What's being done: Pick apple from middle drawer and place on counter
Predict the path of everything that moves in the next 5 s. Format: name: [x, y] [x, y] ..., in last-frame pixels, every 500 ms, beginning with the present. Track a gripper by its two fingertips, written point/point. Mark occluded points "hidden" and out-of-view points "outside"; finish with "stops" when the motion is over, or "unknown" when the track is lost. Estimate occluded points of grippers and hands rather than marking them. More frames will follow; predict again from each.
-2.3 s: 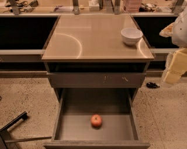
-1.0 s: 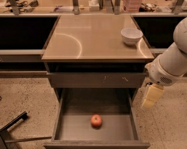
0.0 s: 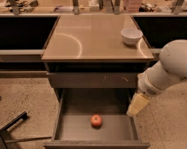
robot gripper with yellow fingers: [130, 115]/[138, 76] [117, 119]/[127, 88] [113, 120]/[123, 92] [112, 121]/[122, 95] [109, 120]/[119, 100] [103, 121]/[115, 104] [97, 125]/[111, 109] [96, 126]/[110, 109] [94, 127]/[107, 111] [91, 127]/[105, 113] [83, 125]/[98, 113]

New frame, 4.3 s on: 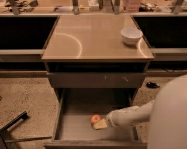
red apple: [96, 120] [96, 120] [96, 120] [96, 120] [96, 120] [96, 120] hidden hidden hidden [87, 125] [88, 125]
robot gripper with yellow fingers: [93, 127]/[107, 113] [86, 126]/[100, 113] [85, 126]/[100, 114] [88, 127]/[103, 115] [86, 129]/[101, 116] [82, 130]/[97, 117] [79, 129]/[94, 117] [77, 127]/[94, 117] [77, 126]/[94, 118] [76, 127]/[93, 118] [76, 133]/[93, 121]

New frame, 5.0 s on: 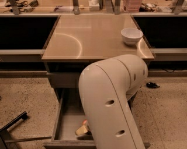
red apple: [88, 125] [88, 125] [88, 125] [88, 125] [89, 123] [87, 115] [88, 112] [89, 109] [87, 99] [81, 91] [75, 84]
robot gripper with yellow fingers: [76, 133]/[93, 121] [77, 131]/[92, 121] [79, 129]/[91, 121] [81, 127]/[90, 121] [81, 125]/[91, 119] [79, 117]/[90, 111] [80, 114]/[91, 108] [81, 111]/[92, 104] [78, 101]/[91, 93] [71, 94]/[85, 85] [65, 87]/[78, 77]

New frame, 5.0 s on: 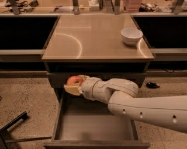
red apple: [75, 84] [74, 71] [75, 50] [77, 32] [78, 26] [78, 25] [81, 20] [83, 20] [84, 28] [85, 36] [87, 39]
robot gripper with yellow fingers: [65, 87]/[78, 77] [64, 75]/[79, 64] [64, 55]/[81, 43] [66, 36]/[83, 24] [67, 31]/[84, 19] [67, 29]/[84, 18] [70, 23]/[86, 14] [73, 22]/[88, 15] [74, 29]/[89, 22] [75, 37]/[90, 30] [77, 40]/[91, 32]

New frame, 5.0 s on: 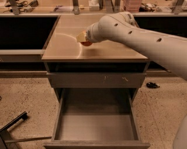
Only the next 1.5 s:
red apple: [87, 39] [86, 44] [86, 46] [86, 46]
robot gripper with yellow fingers: [77, 40]/[91, 32] [77, 44]/[91, 38] [77, 46]/[91, 40] [77, 46]/[91, 40]

